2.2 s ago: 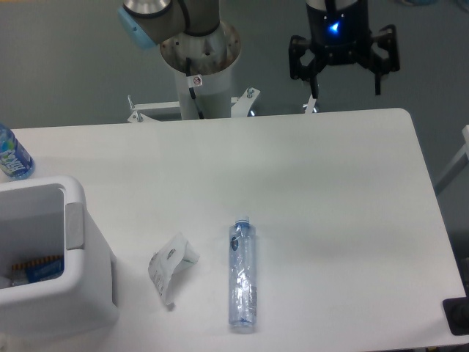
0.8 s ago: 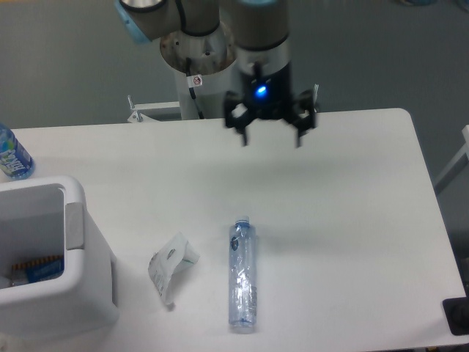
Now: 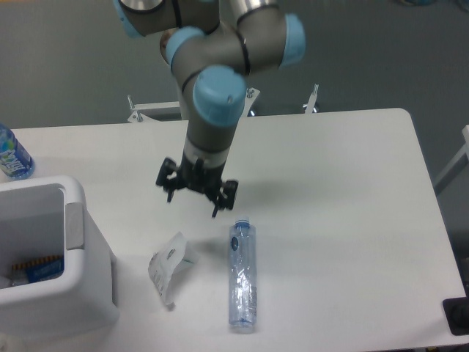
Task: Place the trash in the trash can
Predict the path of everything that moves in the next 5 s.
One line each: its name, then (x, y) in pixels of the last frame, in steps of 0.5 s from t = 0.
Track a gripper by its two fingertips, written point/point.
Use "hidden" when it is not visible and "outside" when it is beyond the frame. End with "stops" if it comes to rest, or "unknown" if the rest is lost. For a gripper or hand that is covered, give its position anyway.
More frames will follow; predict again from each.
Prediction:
white crumpled wrapper: (171, 268) (171, 268) (171, 268) (170, 268) (171, 273) (184, 286) (197, 302) (178, 297) (127, 271) (88, 261) (53, 252)
gripper: (212, 212)/(171, 198) (200, 237)/(161, 223) (190, 252)/(151, 239) (185, 254)/(160, 246) (178, 248)/(178, 248) (180, 246)/(180, 246) (194, 279)/(194, 279) (179, 270)/(179, 270) (94, 217)/(94, 217) (1, 207)/outside (37, 202)/outside

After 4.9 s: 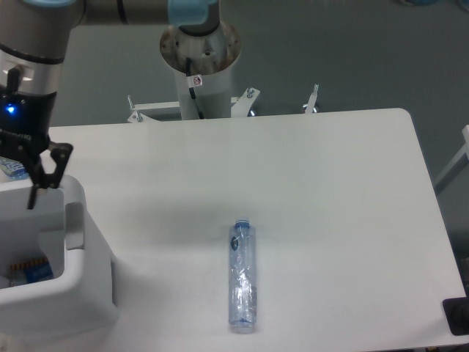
gripper: (36, 203)/outside (175, 194)/(115, 192) (285, 208)/(235, 219) (315, 248)/(268, 255) (302, 289)/(258, 295) (274, 303)/(231, 308) (263, 310)/(222, 312) (262, 312)/(221, 312) (262, 312)/(227, 312) (259, 311)/(229, 311) (256, 312)/(231, 312)

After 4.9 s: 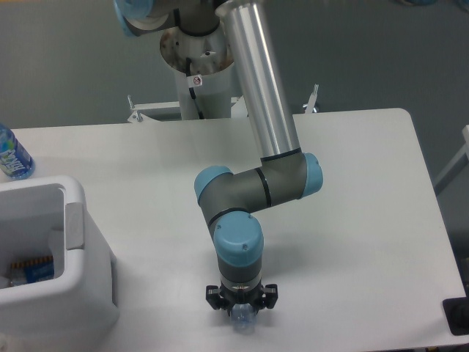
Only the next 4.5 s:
white crumpled wrapper: (57, 254) (57, 254) (57, 254) (57, 254) (57, 254) (57, 254) (56, 255) (53, 259) (50, 263) (50, 263)
clear plastic bottle: (243, 275) (246, 277) (250, 279) (226, 267) (176, 246) (84, 233) (23, 232) (20, 254) (18, 274) (18, 274)
gripper: (257, 311)/(231, 312) (256, 312)/(232, 312) (269, 317)/(242, 319) (272, 315)/(239, 320) (209, 277)/(167, 280) (63, 271)/(17, 267) outside outside (137, 270)/(67, 280) (289, 230)/(234, 242)

